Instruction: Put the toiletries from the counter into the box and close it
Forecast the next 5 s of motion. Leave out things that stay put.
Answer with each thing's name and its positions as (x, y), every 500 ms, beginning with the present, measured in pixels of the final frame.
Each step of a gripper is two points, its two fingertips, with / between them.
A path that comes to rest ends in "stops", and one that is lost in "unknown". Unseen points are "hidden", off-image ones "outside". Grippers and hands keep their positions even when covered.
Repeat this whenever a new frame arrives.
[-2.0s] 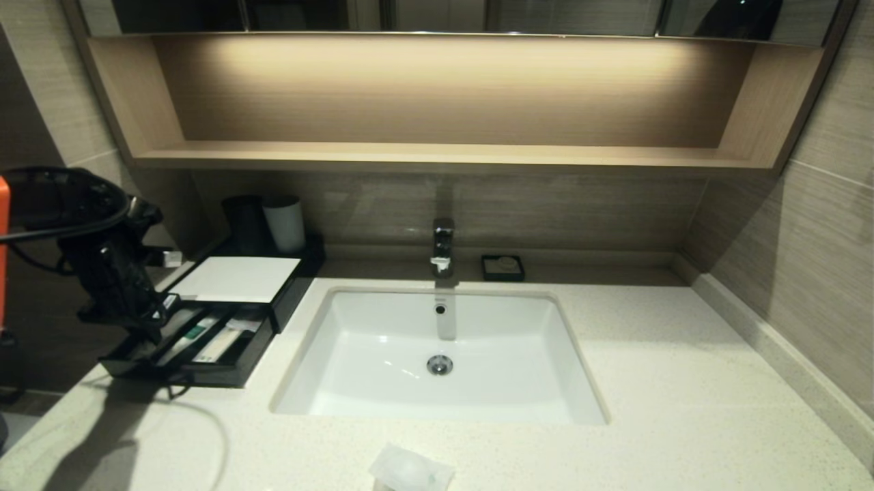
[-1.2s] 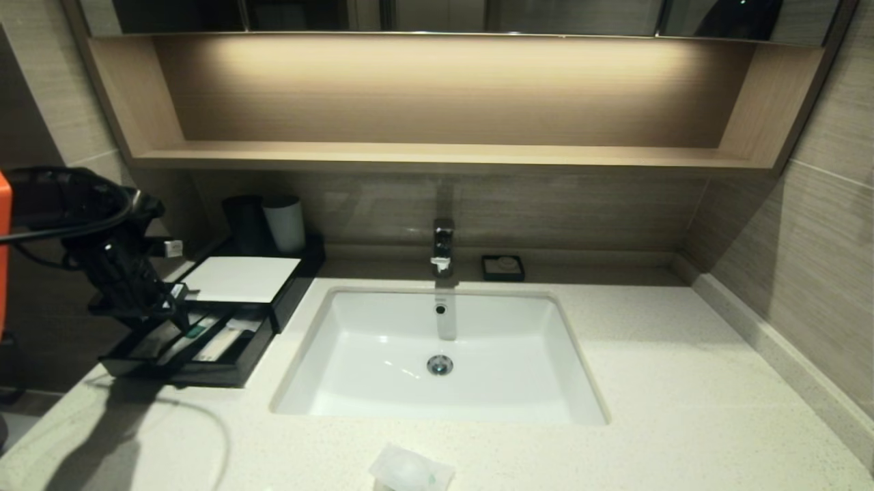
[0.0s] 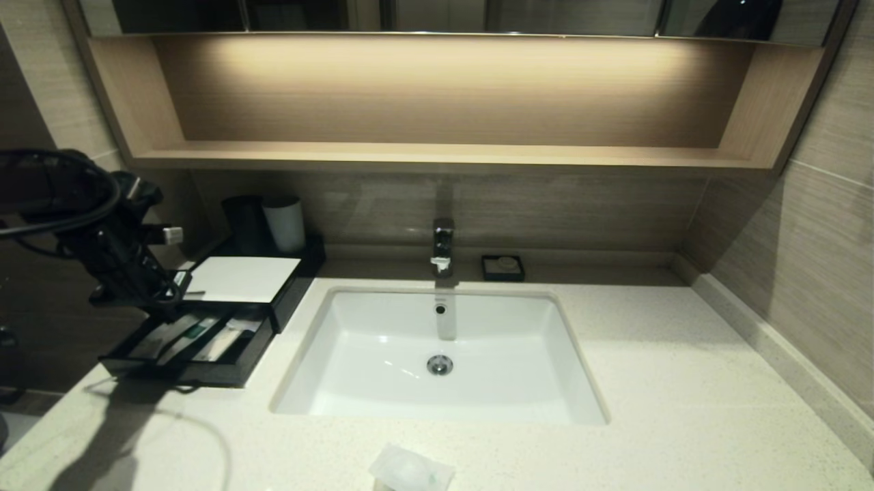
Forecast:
robot's left gripper: (170, 321)/(172, 321) (170, 332)/(171, 332) (168, 337)/(170, 336) (169, 325)/(171, 324) (154, 301)/(156, 301) (181, 330)/(183, 329) (248, 400)/(250, 399) (303, 435)/(305, 435) (349, 436)/(352, 436) (368, 446)/(370, 445) (368, 456)/(370, 456)

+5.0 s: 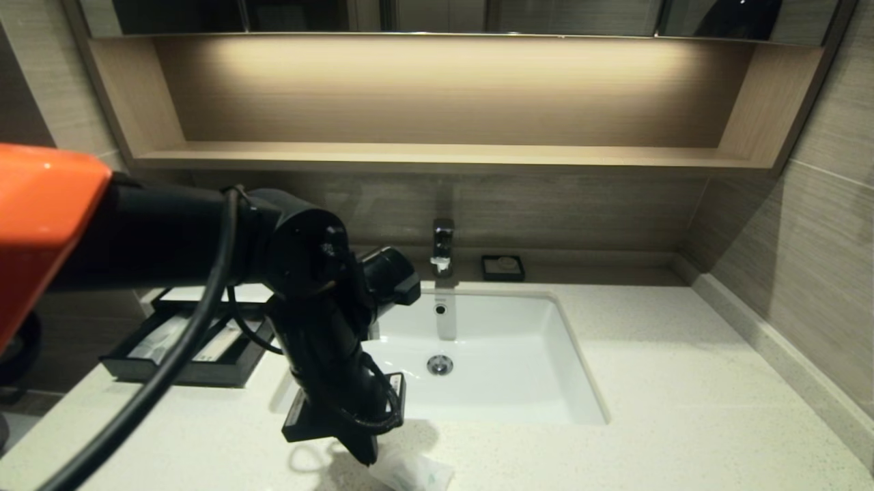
translucent white toiletry packet: (411, 472) (411, 472) (411, 472) (411, 472) (411, 472) (411, 472) (408, 474) (399, 476) (392, 472) (386, 467) (359, 458)
robot's left gripper: (368, 456)/(370, 456) (369, 460)/(371, 459) (361, 458)/(391, 456) (347, 458)/(411, 457) (347, 455)/(422, 454) (346, 455)/(427, 453) (350, 457)/(416, 456) (381, 458)/(383, 458) (382, 457)/(384, 457) (375, 448)/(377, 447) (358, 433)/(360, 433)

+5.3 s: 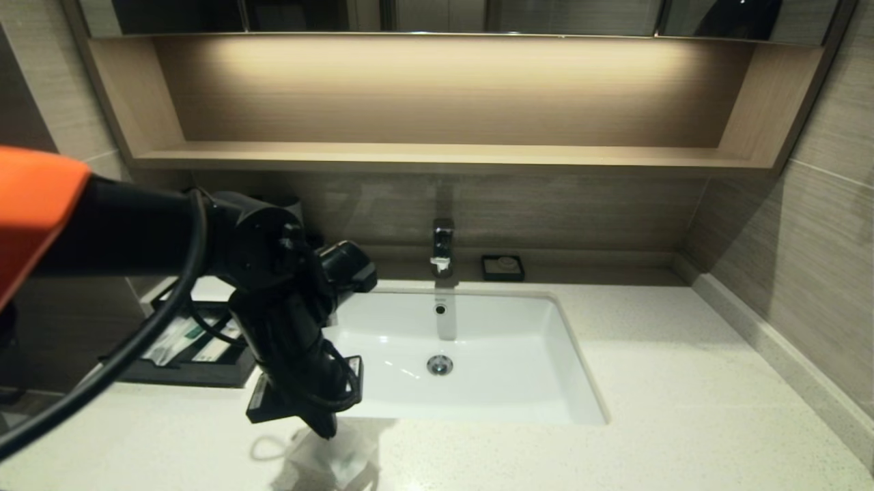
translucent white toiletry packet: (340, 453) (299, 447) (261, 436) (223, 416) (191, 372) (192, 360) (193, 347) (193, 338) (191, 343) stops
robot's left gripper: (327, 431)/(329, 431) (284, 427)/(286, 427) (248, 415)/(250, 415) (213, 401)/(215, 400) (186, 361)/(188, 361) (179, 342)/(181, 341) (179, 328)/(181, 327) (184, 319)/(185, 318) (192, 317)/(193, 316) (172, 326)/(174, 325) (137, 356)/(140, 355)

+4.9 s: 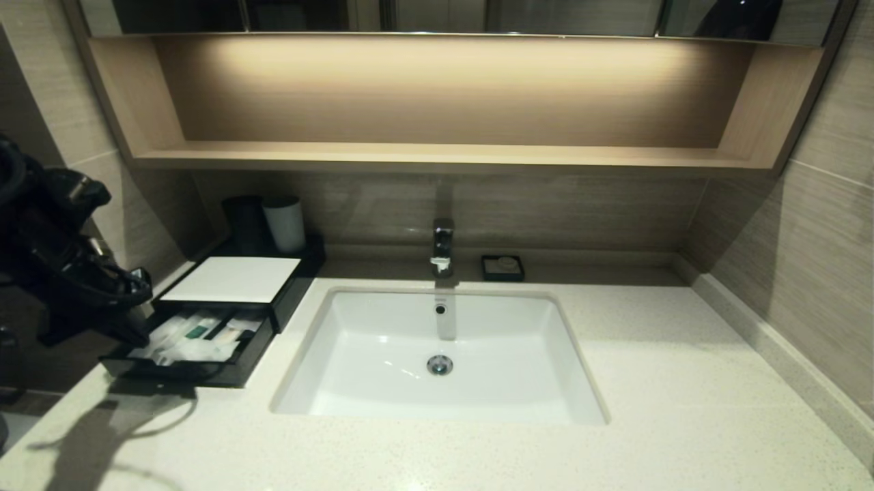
robot's left gripper: (143, 345)/(146, 344) (133, 383)/(135, 382) (146, 389)/(148, 389) (155, 392)/(157, 391) (161, 385)/(163, 384) (164, 379)/(166, 378) (167, 372)/(169, 371) (172, 363)/(174, 362) (177, 356)/(178, 355) (165, 353)/(167, 352) (166, 377)/(168, 376)

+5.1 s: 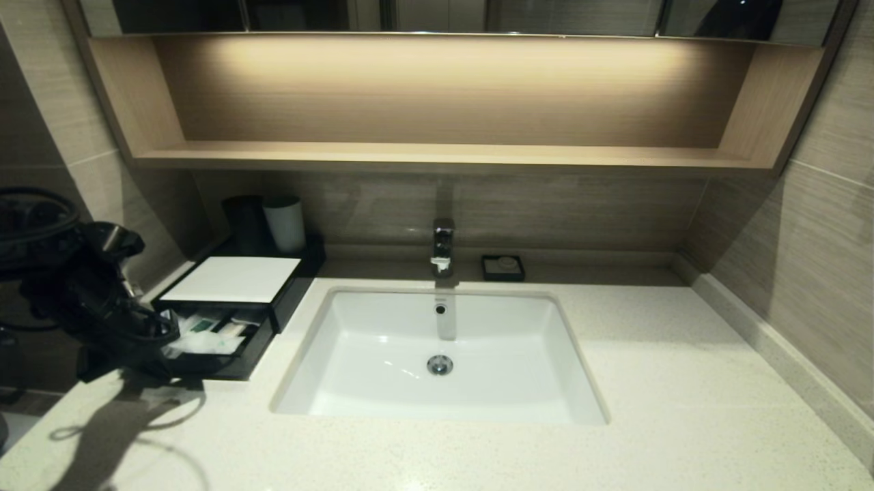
translucent white toiletry packet: (197, 340) (198, 339) (199, 338) (201, 336) (207, 331) (211, 327) (214, 323) (219, 318) (223, 313) (225, 310) hidden
black box drawer: (199, 336) (200, 334) (201, 333) (203, 331) (208, 325) (211, 322) (214, 316) (219, 311) (223, 306) (227, 301) (228, 300)
robot's left gripper: (167, 377)/(169, 376) (168, 380)/(170, 379) (172, 375)/(174, 374) (176, 367)/(178, 366) (184, 358)/(185, 357) (188, 353)/(190, 353) (191, 349)/(193, 348) (195, 340)/(197, 339) (199, 335)/(201, 335) (203, 330)/(205, 329) (205, 331)/(207, 330)

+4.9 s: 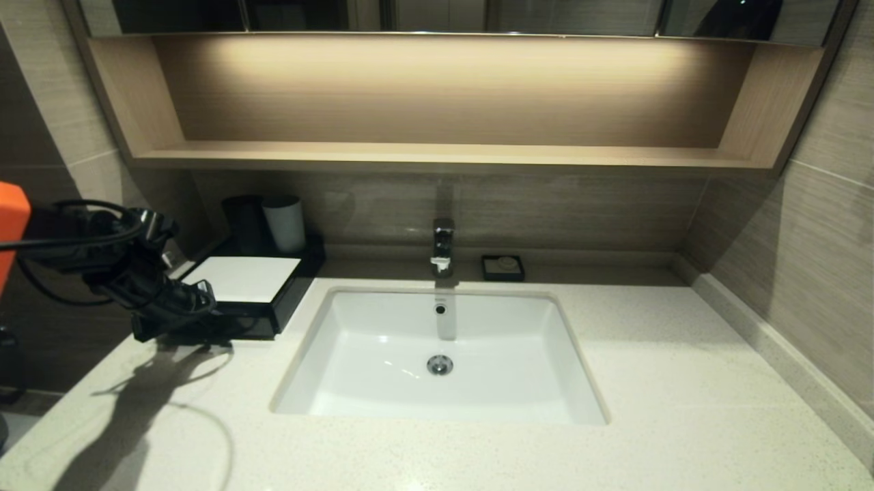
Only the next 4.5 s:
robot's left gripper: (205, 331)/(207, 331) (206, 327)/(207, 326) (207, 322)/(208, 321) (208, 320)/(209, 320) (207, 318)/(209, 317) (196, 332)/(198, 332) (175, 330)/(177, 330) (174, 332)/(176, 331) (140, 372)/(142, 371) (75, 407)/(77, 407)

